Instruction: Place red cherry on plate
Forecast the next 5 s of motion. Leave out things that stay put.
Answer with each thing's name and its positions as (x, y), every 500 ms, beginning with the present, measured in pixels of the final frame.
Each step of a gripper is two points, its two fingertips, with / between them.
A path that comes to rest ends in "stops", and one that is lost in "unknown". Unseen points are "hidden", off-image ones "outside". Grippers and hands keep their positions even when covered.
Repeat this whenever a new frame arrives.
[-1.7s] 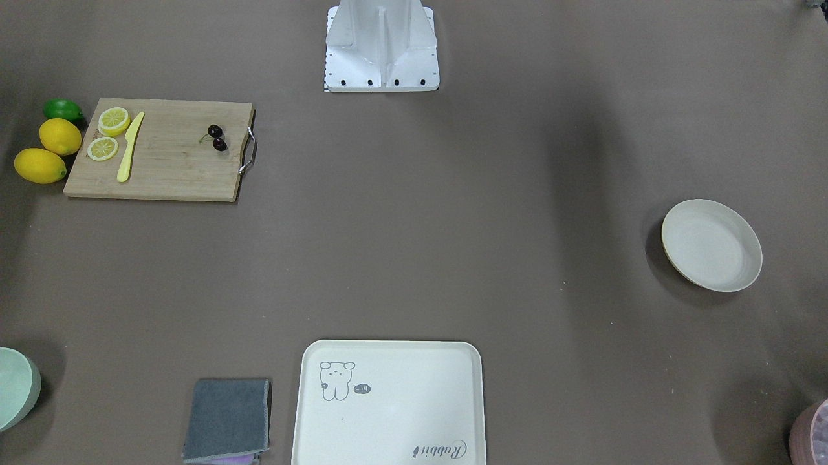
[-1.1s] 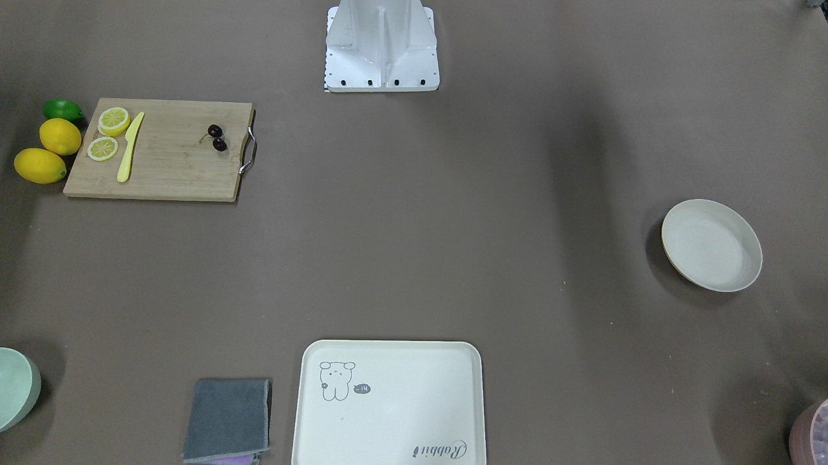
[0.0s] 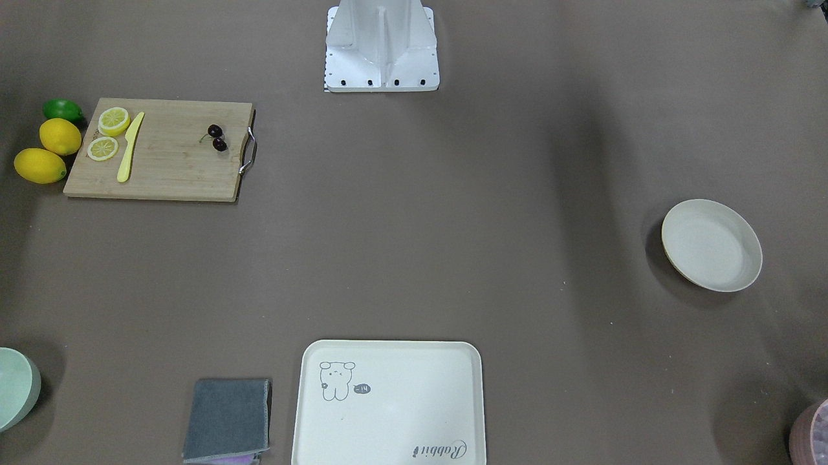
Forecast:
round cream plate: (712, 245) (712, 245) (712, 245) (712, 245) (712, 245) (712, 245) (712, 245) (712, 245) (701, 232) (691, 220) (684, 226)
robot's left gripper: outside outside outside outside outside outside/(798, 211) (788, 231)/(748, 222) (761, 228)/(723, 219) (742, 229)/(719, 223) (735, 230)/(731, 229) (732, 228)/(731, 227)

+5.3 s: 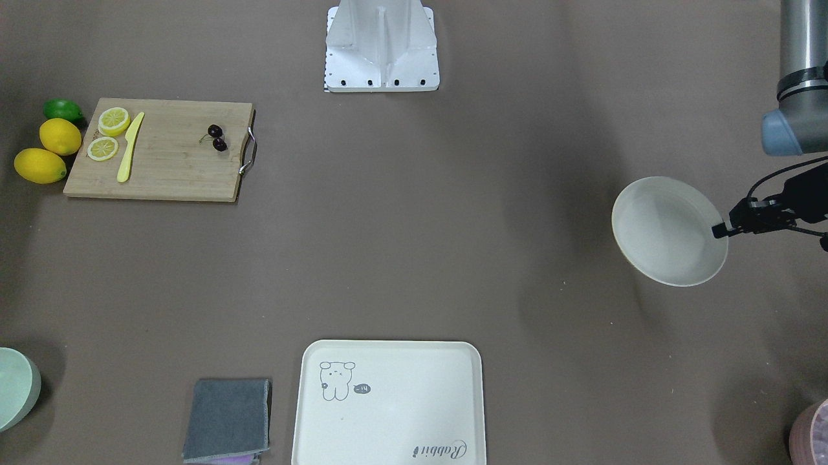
round cream plate: (670, 231) (518, 234) (391, 229) (378, 218) stops
robot's left gripper: (713, 235)/(711, 234) (569, 245)/(567, 245) (441, 220)/(439, 221) (423, 209)/(421, 209) (431, 209)/(425, 209) (470, 214)/(434, 212) (521, 246)/(478, 237) (559, 261)/(514, 251) (569, 260)/(524, 252) stops
robot's right gripper: outside outside outside outside (21, 176)/outside (130, 165)/(80, 171) (194, 141)/(149, 148) (238, 132)/(194, 140) (237, 144)/(197, 150) (227, 147)/(214, 149) (223, 147)/(215, 149)

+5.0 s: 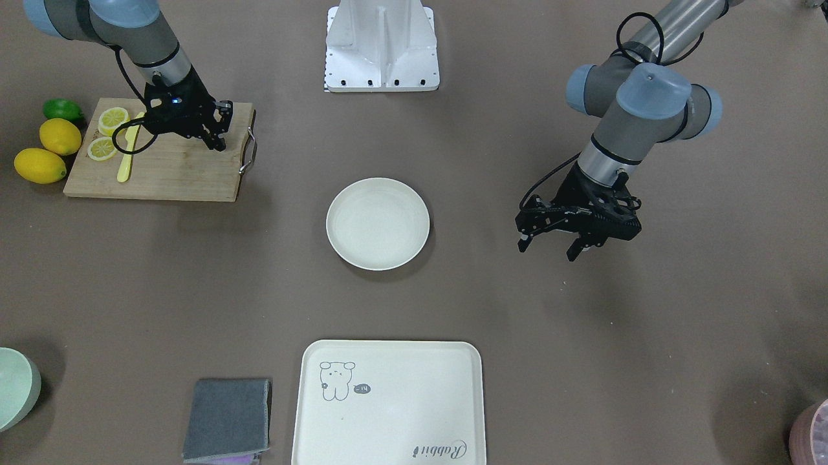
pair of dark red cherries: (216, 137) (269, 150) (315, 167) (344, 197) (374, 227) stops
robot's left gripper: (567, 258)/(522, 250) (566, 258)/(522, 250) (576, 259)/(532, 250) (598, 256)/(554, 247) (616, 257)/(573, 249) (737, 254)/(688, 243) outside outside outside outside outside
robot's right gripper: (223, 147)/(215, 149) (251, 150)/(243, 151) (336, 181)/(328, 182) (377, 217)/(369, 217) (395, 228)/(366, 230) (381, 218)/(330, 217) (257, 176)/(197, 173) (70, 181)/outside outside outside outside

